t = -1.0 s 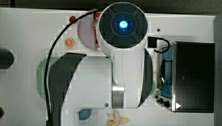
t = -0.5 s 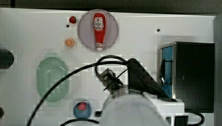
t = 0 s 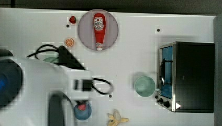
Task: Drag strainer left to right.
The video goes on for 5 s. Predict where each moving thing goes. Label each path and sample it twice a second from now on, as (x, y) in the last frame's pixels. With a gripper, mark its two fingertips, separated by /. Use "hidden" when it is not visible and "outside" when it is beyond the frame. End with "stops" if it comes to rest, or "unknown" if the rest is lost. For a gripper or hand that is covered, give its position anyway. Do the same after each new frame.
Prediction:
green oval strainer: (53, 80) (53, 80) (53, 80) (53, 79) (56, 78) (57, 77) (62, 77) (69, 76) (79, 74) (95, 74) (103, 75)
robot gripper: (49, 75)/(57, 68) (28, 76)/(35, 70) (26, 73)/(33, 68) (40, 73)/(47, 70) (52, 73)/(58, 71) (57, 73)/(62, 71) (62, 73)/(68, 71) (71, 73)/(77, 71) (83, 71)/(89, 70) (98, 70)/(103, 70) (104, 70)/(110, 70)

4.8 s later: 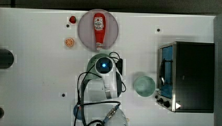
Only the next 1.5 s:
green oval strainer: (102, 76) (105, 75) (108, 75) (111, 74)

